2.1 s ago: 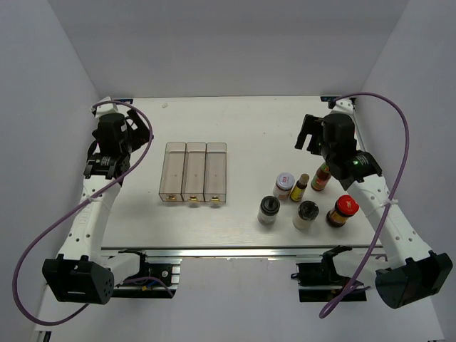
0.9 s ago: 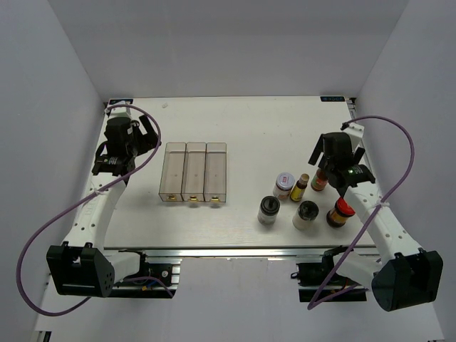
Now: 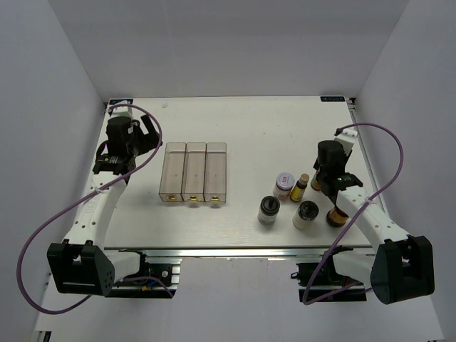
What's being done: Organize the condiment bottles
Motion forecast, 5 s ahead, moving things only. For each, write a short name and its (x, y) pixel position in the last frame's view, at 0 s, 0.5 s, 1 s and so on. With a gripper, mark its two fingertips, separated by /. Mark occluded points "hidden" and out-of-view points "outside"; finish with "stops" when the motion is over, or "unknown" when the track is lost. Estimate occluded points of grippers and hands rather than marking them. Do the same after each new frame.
red sauce bottle with yellow cap: (323, 175) (326, 171) (296, 141) (230, 133) (187, 137) (176, 142) (175, 146) stops
robot's left gripper: (136, 143)/(158, 135) (138, 142)/(161, 135) (139, 142)/(161, 135) (142, 145)/(164, 140) (132, 147)/(155, 139) (125, 150)/(148, 141) (125, 150)/(148, 141) (125, 151)/(148, 141) (135, 144)/(158, 137) (245, 141)/(261, 158) (290, 162)/(301, 182)
robot's right gripper: (325, 159)/(335, 162) (327, 152)/(337, 155) (298, 122)/(308, 122) (219, 115)/(227, 111) (179, 122)/(186, 117) (163, 126)/(170, 121) (164, 133)/(171, 128) (154, 128)/(170, 115) (201, 109)/(223, 100) (318, 136)/(340, 146) (344, 160)/(363, 175)

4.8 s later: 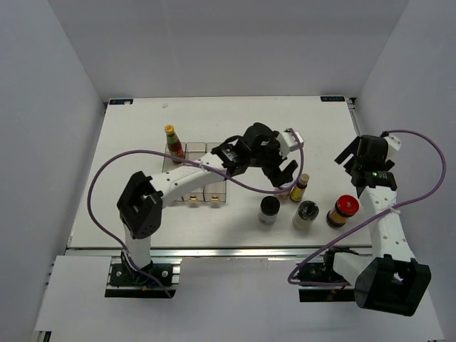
small yellow-label bottle: (299, 188) (299, 188) (299, 187) (300, 186) (304, 169) (265, 135) (214, 130) (177, 155) (172, 156) (173, 165) (175, 167)
robot's left gripper: (282, 160)/(293, 180) (299, 163)/(310, 184) (305, 171)/(311, 182) (309, 174)/(313, 182) (311, 158)/(315, 166) (271, 121)/(277, 126) (206, 107)/(215, 109) (166, 140)/(175, 139) (158, 142)/(166, 140) (163, 148)/(171, 147) (166, 152)/(174, 150)
robot's right gripper: (344, 158)/(363, 173) (344, 158)/(363, 174) (343, 157)/(362, 173) (343, 159)/(361, 174) (344, 157)/(363, 172) (343, 157)/(361, 171) (338, 156)/(357, 170) (335, 156)/(353, 170) (335, 156)/(352, 170) stops

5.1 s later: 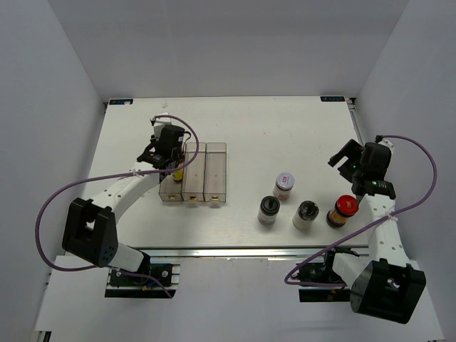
black-capped white shaker: (269, 210) (269, 210) (269, 210) (269, 210) (268, 209) (265, 207) (263, 205) (262, 203) (262, 202) (257, 193) (214, 145)
robot's left gripper: (166, 152)/(174, 150) (163, 157)/(173, 154) (155, 158)/(178, 151) (161, 140)/(185, 136) (167, 144)/(191, 142) (167, 144)/(190, 142) (166, 143)/(190, 141) (165, 144)/(189, 141) (164, 144)/(188, 142) (160, 144)/(184, 140) (145, 151)/(169, 142)
robot's right gripper: (333, 158)/(350, 172) (331, 158)/(348, 172) (325, 158)/(343, 170) (272, 168)/(294, 165) (263, 199)/(283, 189) (257, 202)/(277, 192) (259, 200)/(280, 191) (255, 196)/(276, 188) (255, 201)/(272, 193) (250, 190)/(266, 184) (206, 143)/(222, 135)

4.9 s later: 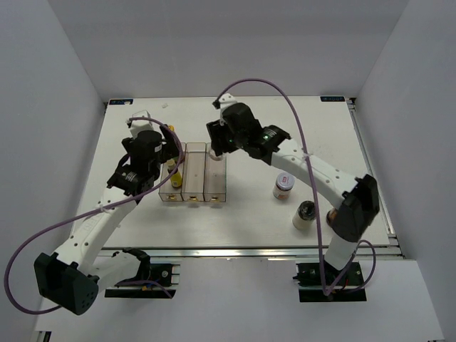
black-capped white shaker: (217, 145) (195, 141) (195, 147) stops
robot's left gripper: (147, 150)/(171, 142) (139, 153)/(163, 143) (139, 153)/(163, 143) (140, 153)/(163, 143) (144, 152)/(168, 143) (216, 154)/(238, 163) (279, 190)/(290, 210) (283, 181)/(297, 201) (282, 170)/(298, 187) (278, 174)/(294, 190) (278, 177)/(291, 189)
robot's right gripper: (212, 146)/(228, 138) (189, 141)/(203, 134) (188, 148)/(202, 140) (185, 150)/(203, 140) (191, 130)/(211, 121) (295, 135)/(317, 141) (333, 142)/(354, 155) (329, 143)/(350, 155) stops

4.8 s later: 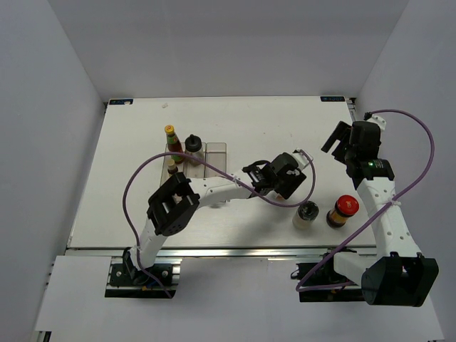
white-lidded jar: (284, 187) (258, 170) (234, 153) (219, 146) (219, 147) (219, 149) stops
black-capped beige shaker: (306, 215) (306, 215) (306, 215) (306, 215) (306, 215) (306, 215) (306, 215) (306, 215) (306, 215) (306, 215) (277, 183)
robot's left gripper: (280, 177)/(292, 189) (264, 175)/(277, 186) (226, 141)/(243, 147) (209, 138)/(225, 142) (209, 138)/(225, 142) (210, 141)/(226, 144) (208, 132)/(230, 135) (194, 126)/(219, 128) (178, 139)/(203, 137) (176, 140)/(201, 138) (172, 144)/(197, 141)
robot's right gripper: (328, 144)/(349, 155) (326, 144)/(348, 156) (325, 145)/(346, 155) (325, 144)/(346, 155) (325, 145)/(346, 156) (325, 145)/(346, 156) (323, 148)/(344, 158) (295, 173)/(319, 177) (298, 205)/(323, 209) (300, 210)/(318, 213) (275, 183)/(293, 183)

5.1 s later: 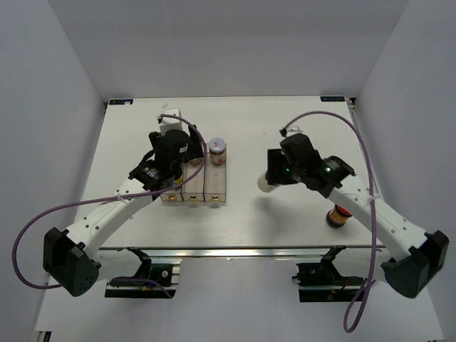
black-capped beige shaker: (271, 177) (209, 152) (197, 163) (196, 168) (193, 173) stops
robot's left gripper: (170, 145)/(195, 141) (125, 152)/(148, 137) (121, 157)/(142, 142) (123, 156)/(144, 141) (121, 156)/(143, 141) (121, 156)/(142, 141) (123, 156)/(144, 141) (127, 153)/(150, 141) (137, 146)/(160, 137) (144, 144)/(167, 135) (144, 144)/(167, 136)
robot's right gripper: (266, 177)/(284, 175) (203, 150)/(219, 143) (191, 161)/(206, 152) (188, 166)/(201, 156) (183, 170)/(195, 159) (183, 173)/(195, 163) (183, 177)/(198, 165) (191, 163)/(210, 150) (308, 156)/(333, 163) (341, 192)/(363, 206) (333, 202)/(352, 214)

